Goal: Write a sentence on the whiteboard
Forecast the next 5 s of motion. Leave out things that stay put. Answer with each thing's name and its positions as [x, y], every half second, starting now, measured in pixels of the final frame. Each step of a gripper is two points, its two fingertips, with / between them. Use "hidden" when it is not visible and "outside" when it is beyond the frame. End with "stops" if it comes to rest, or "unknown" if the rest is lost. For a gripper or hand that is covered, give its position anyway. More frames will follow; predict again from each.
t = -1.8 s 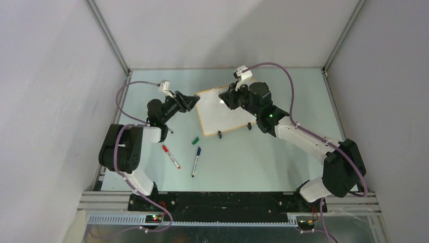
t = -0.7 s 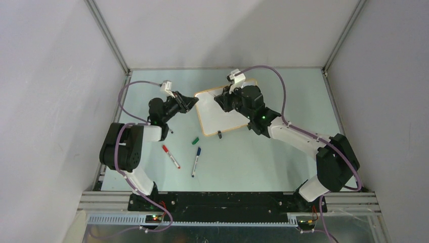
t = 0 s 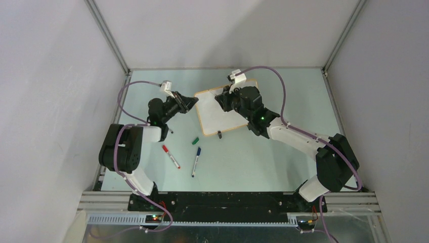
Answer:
white marker with green tip: [216, 98] [215, 98] [215, 98] [212, 100] [209, 102] [208, 103] [207, 103] [207, 103] [206, 102] [206, 101] [207, 99]
robot's right gripper: [216, 97]/[218, 96] [216, 97]/[217, 97] [216, 97]/[217, 96] [214, 99]/[215, 98] [208, 102]/[210, 102] stops

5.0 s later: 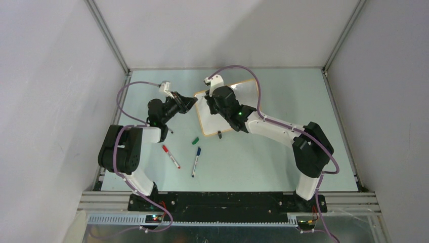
white marker with green tip: [207, 99] [207, 99] [206, 99] [206, 99] [206, 99] [207, 99] [209, 102] [210, 108] [209, 105] stops
robot's right gripper: [209, 101]/[210, 101] [209, 101]/[210, 101] [208, 102]/[209, 101] [208, 101]/[209, 101] [207, 101]/[208, 100] [207, 101]/[208, 101] [211, 99]/[212, 98] [212, 110]/[213, 109] [210, 105]/[211, 105] stops

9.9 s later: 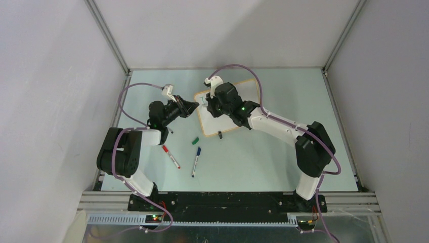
white marker with green tip: [208, 107] [208, 107] [208, 107] [210, 103] [212, 89] [215, 76] [220, 83] [219, 93] [215, 93] [218, 96] [217, 100]
robot's right gripper: [209, 108]/[210, 108] [209, 109]/[210, 109] [209, 109]/[210, 109] [210, 109]/[211, 109] [212, 109]/[213, 108] [208, 91]/[210, 90] [222, 84]/[224, 84] [217, 93]/[218, 93] [216, 93]/[217, 92] [219, 96]/[220, 95] [218, 99]/[218, 99]

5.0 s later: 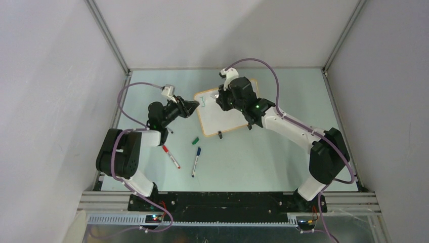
robot's right gripper: [218, 100]/[219, 100] [217, 101]/[218, 101] [214, 103]/[215, 103] [215, 102]/[216, 102] [215, 104]/[216, 104] [216, 105]/[217, 105] [216, 105]/[217, 104] [216, 103]/[217, 103] [215, 103]/[216, 102] [213, 102]/[214, 102] [211, 105]/[212, 105]

